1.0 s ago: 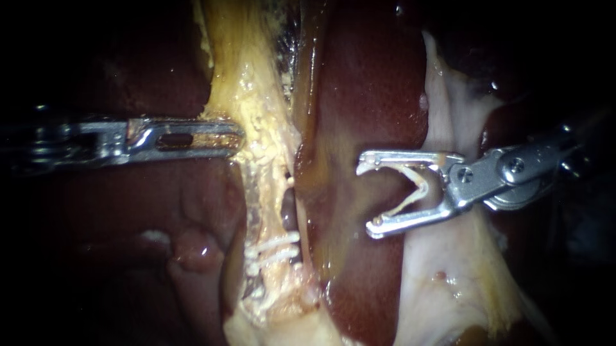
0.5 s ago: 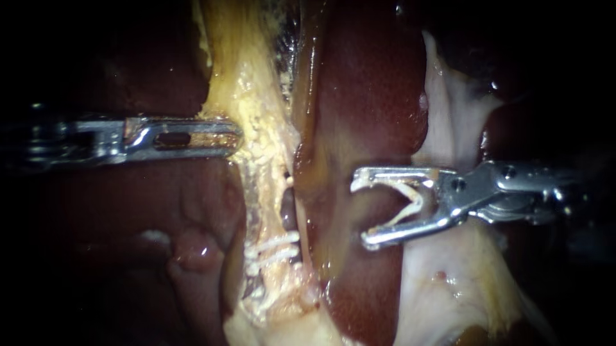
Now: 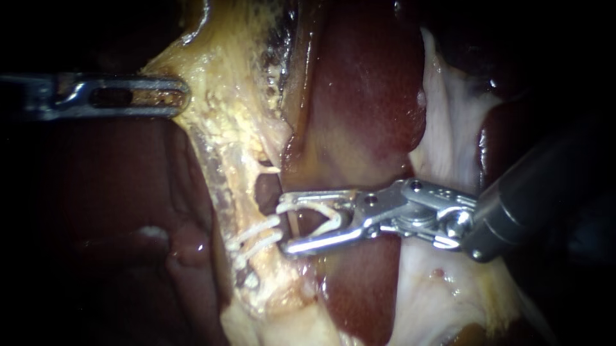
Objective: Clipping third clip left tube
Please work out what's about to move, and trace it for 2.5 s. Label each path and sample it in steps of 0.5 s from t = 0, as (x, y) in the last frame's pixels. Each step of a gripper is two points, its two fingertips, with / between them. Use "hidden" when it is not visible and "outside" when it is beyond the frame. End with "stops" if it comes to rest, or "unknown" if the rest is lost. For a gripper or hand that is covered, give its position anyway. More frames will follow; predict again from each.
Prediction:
white surgical clip: (310, 218) (284, 207) (273, 225) (250, 234) (236, 221) (228, 204)
right gripper: (280, 200)/(284, 248) (256, 187)/(258, 235) (245, 207)/(248, 253) (218, 224)/(225, 261) (202, 214)/(212, 244) (194, 199)/(201, 221)

